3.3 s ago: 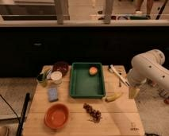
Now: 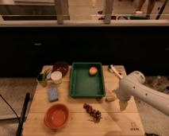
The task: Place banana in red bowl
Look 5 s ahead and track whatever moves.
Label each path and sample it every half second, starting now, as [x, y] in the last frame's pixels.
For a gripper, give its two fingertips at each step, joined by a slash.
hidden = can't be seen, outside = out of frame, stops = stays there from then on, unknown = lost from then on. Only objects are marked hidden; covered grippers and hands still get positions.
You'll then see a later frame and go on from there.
yellow banana: [114, 97] [114, 97] [114, 97] [114, 97] [114, 97] [113, 97] [111, 97] [109, 97] [106, 97] [104, 97] [102, 97]
robot's right gripper: [122, 111]/[114, 93] [120, 111]/[111, 94] [119, 111]/[109, 94] [119, 110]/[109, 93] [119, 108]/[110, 92] [119, 104]/[114, 93] [119, 99]/[117, 97] [120, 98]/[120, 97] [124, 95]/[123, 94] [117, 94]/[116, 93] [113, 93]/[112, 92]

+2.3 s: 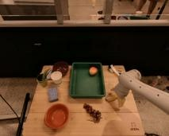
yellow banana: [114, 97] [112, 97] [110, 97] [107, 97] [105, 97] [103, 97] [100, 97] [98, 97] [96, 96] [93, 97] [89, 99]
robot's right gripper: [120, 107]/[112, 92] [119, 101]/[116, 95] [119, 99]/[119, 98] [123, 96]/[122, 95] [121, 94]/[120, 93] [115, 93]/[115, 92] [110, 93]/[110, 92] [105, 93]/[104, 92] [100, 93]/[100, 92] [95, 94]/[95, 93] [92, 96]/[88, 93]

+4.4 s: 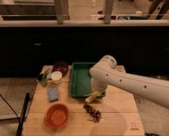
yellow banana: [94, 96] [90, 98] [86, 100] [82, 102] [78, 104] [74, 106] [70, 108] [66, 110] [62, 112] [58, 114] [54, 116]
robot's right gripper: [96, 94]/[96, 93] [94, 95]/[91, 93] [88, 97]/[85, 94] [82, 97]/[80, 95] [77, 98]/[74, 97] [72, 100]/[69, 99] [65, 103]/[62, 102] [58, 107]/[56, 106] [56, 110]/[54, 109] [56, 111]/[53, 111] [56, 112]/[54, 111]

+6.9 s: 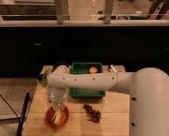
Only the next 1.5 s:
robot's right gripper: [59, 112]/[57, 112] [64, 112]/[52, 112] [68, 111]/[47, 112] [68, 110]/[48, 111]

